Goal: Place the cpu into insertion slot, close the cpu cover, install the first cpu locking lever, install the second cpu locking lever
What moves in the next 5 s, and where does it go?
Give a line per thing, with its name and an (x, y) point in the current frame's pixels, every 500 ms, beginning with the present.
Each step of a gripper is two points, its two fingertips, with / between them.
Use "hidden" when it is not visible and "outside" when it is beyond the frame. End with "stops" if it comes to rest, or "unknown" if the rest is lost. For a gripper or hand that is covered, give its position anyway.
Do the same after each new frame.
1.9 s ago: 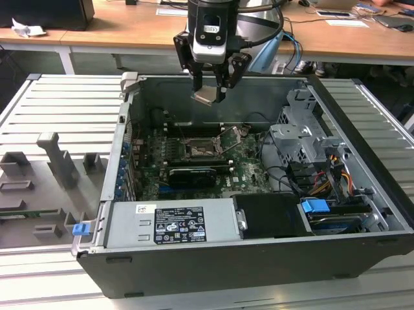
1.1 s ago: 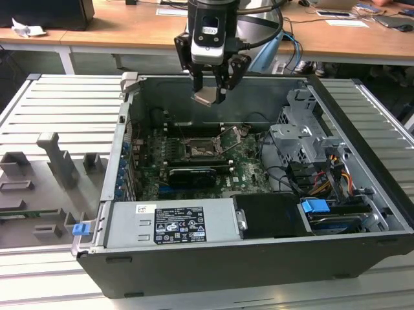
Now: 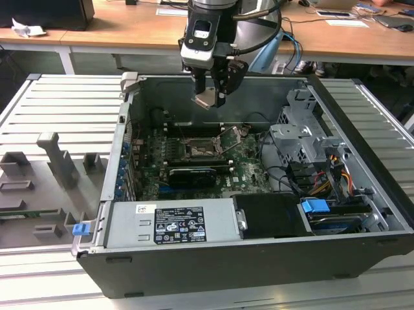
gripper: (220, 115)/(203, 104) (220, 117)/(204, 106) (220, 119)/(205, 107) (220, 121)/(205, 108) stops

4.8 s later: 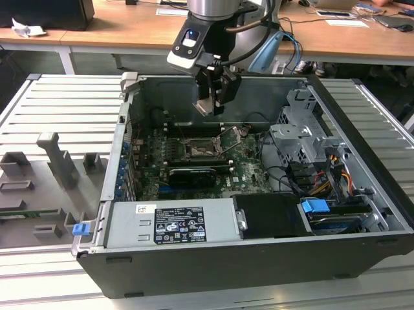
silver square CPU: (208, 105) (208, 106) (208, 106) (208, 106) (207, 108) (207, 111) (206, 113) (206, 115) (205, 121) (205, 125) (205, 128)
gripper: (219, 124)/(206, 111) (219, 124)/(206, 111) (219, 124)/(206, 111) (219, 125)/(207, 111) (219, 125)/(207, 112) (219, 127)/(207, 113) (219, 128)/(207, 115) (217, 133)/(206, 120) (216, 138)/(205, 124) (215, 144)/(207, 129) (215, 146)/(208, 132)

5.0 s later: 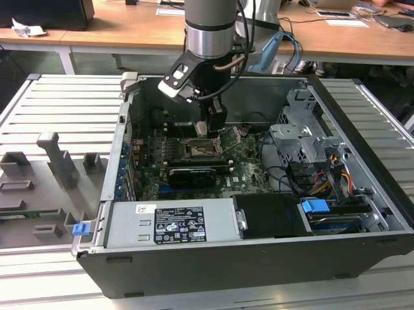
silver square CPU: (205, 128) (205, 130) (205, 133) (205, 136) (205, 137) (204, 138) (202, 139) (201, 140) (201, 141) stops
gripper: (215, 146)/(208, 132) (214, 149)/(208, 135) (214, 153)/(209, 138) (213, 156)/(209, 141) (213, 157)/(209, 142) (212, 158)/(209, 143) (209, 159)/(206, 144) (207, 159)/(204, 144) (207, 160)/(204, 145) (206, 162)/(204, 147) (206, 164)/(205, 149)

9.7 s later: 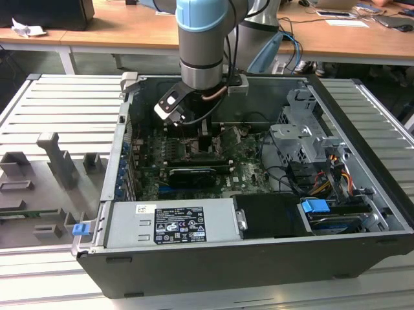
gripper: (207, 163)/(204, 146) (207, 159)/(205, 150) (206, 154)/(206, 153) (206, 153)/(206, 153) (206, 152)/(206, 152) (207, 151)/(207, 151) (207, 147)/(207, 147) (207, 141)/(207, 141) (207, 142)/(207, 142) (215, 142)/(215, 142) (219, 138)/(219, 138)

